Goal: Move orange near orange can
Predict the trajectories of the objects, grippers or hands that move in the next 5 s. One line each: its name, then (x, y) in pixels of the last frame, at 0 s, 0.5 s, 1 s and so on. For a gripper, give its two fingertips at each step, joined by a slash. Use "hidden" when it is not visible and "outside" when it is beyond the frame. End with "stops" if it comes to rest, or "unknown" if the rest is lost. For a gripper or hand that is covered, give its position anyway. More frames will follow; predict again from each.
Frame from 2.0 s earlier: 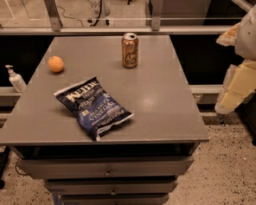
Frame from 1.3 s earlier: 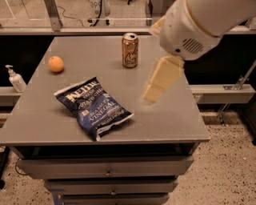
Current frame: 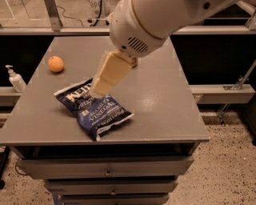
orange fruit: (56, 64) (56, 64) (56, 64) (56, 64) (56, 64) (56, 64) (56, 64) (56, 63) (56, 61) (60, 58) (70, 56)
robot gripper: (94, 95)/(106, 19) (75, 95)/(92, 32) (61, 89)/(78, 37) (48, 85)/(68, 41) (42, 83)/(61, 43) (39, 81)/(58, 45) (42, 74)/(57, 51) (46, 66)/(55, 57) (47, 64)/(55, 55) (51, 62)/(60, 51) (61, 60)/(70, 48)

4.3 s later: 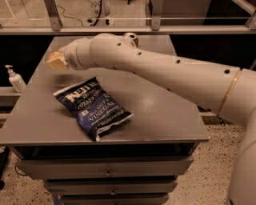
orange fruit: (57, 59) (67, 57) (81, 54) (97, 52) (121, 49) (135, 55) (142, 60) (142, 63) (140, 64) (142, 62) (142, 62)
robot gripper: (48, 62)/(57, 52) (58, 61)/(67, 49) (72, 58)/(82, 47) (89, 55)/(99, 44) (112, 51)/(123, 42) (126, 56)/(137, 47) (133, 61)/(143, 52) (134, 64)/(144, 55) (132, 65)/(142, 56) (134, 64)/(144, 55) (129, 69)/(152, 52)

